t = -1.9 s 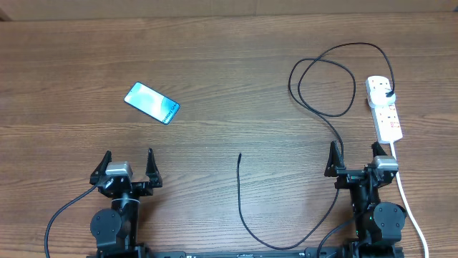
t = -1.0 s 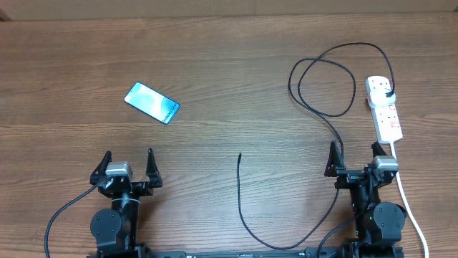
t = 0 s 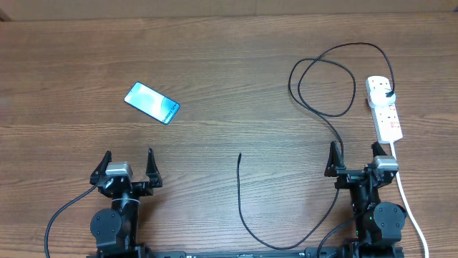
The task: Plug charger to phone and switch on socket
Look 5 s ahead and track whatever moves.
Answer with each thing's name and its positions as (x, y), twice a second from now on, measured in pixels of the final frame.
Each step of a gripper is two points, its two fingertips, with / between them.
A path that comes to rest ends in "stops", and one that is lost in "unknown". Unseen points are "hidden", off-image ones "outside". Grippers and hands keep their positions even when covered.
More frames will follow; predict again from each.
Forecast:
robot's left gripper: (111, 153)/(150, 150) (111, 153)/(150, 150) (111, 153)/(150, 150) (111, 153)/(150, 150) (111, 153)/(150, 150) (114, 152)/(153, 151) (112, 153)/(152, 153) (105, 138)/(147, 137) (106, 119)/(146, 115) (121, 125)/(157, 120) (106, 125)/(139, 107)

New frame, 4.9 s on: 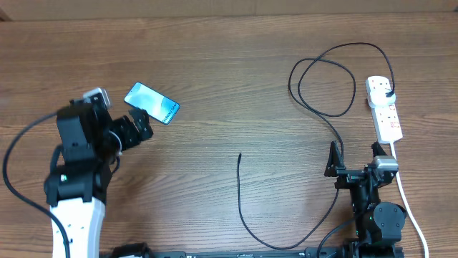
robot's left gripper: (109, 128)/(143, 112) (92, 115)/(123, 90) (97, 121)/(125, 93) (116, 99)/(144, 72) (130, 109)/(152, 85) (137, 109)/(156, 85) (141, 112)/(160, 89) (150, 113)/(166, 89) (151, 115)/(167, 91) (149, 118)/(166, 94) (145, 120)/(161, 96)

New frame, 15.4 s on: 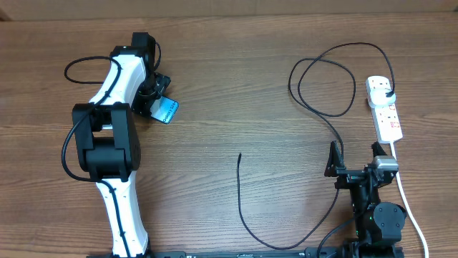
robot's left gripper: (147, 117)/(161, 94) (147, 117)/(161, 94) (147, 117)/(161, 94) (148, 116)/(161, 94) (148, 116)/(161, 95) (149, 115)/(160, 96) (149, 114)/(160, 96) (149, 114)/(160, 96) (149, 113)/(160, 95) (148, 112)/(160, 95) (148, 106)/(160, 89)

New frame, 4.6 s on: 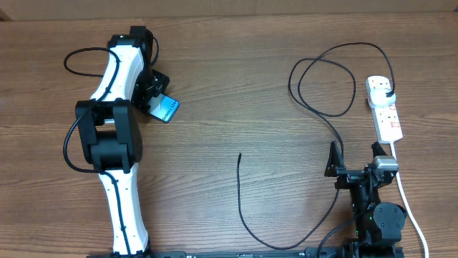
blue-screen smartphone: (152, 102) (151, 94) (153, 83) (169, 75) (193, 79) (208, 82) (213, 85) (215, 84) (217, 83) (218, 82) (220, 81)
robot's left gripper: (148, 112)/(160, 95) (147, 104)/(160, 86) (146, 93)/(159, 74) (165, 85)/(178, 65) (193, 90)/(206, 69) (206, 93)/(218, 70) (211, 96)/(222, 72) (215, 92)/(225, 67) stops

